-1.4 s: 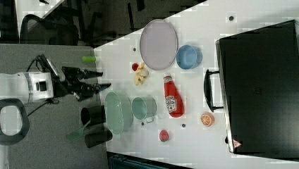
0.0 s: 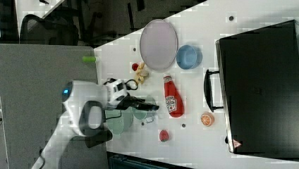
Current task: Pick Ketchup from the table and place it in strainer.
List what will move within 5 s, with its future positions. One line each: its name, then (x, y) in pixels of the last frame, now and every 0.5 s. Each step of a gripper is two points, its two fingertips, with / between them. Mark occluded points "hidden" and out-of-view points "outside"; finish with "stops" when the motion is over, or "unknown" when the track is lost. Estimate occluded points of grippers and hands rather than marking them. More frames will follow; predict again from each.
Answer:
red ketchup bottle: (173, 98) (173, 98) (173, 97) (174, 96) (164, 98) (147, 101) (121, 105) (99, 110) (107, 113) (113, 113) (117, 113)
black two-finger gripper: (145, 100)/(159, 107) (157, 96)/(167, 100) (167, 93)/(175, 96) (170, 97)/(183, 99) (161, 99)/(174, 101) (144, 102)/(156, 104) (119, 107)/(130, 109) (97, 113)/(108, 114) (105, 116)/(115, 117) (106, 114)/(114, 116) (104, 109)/(109, 113)

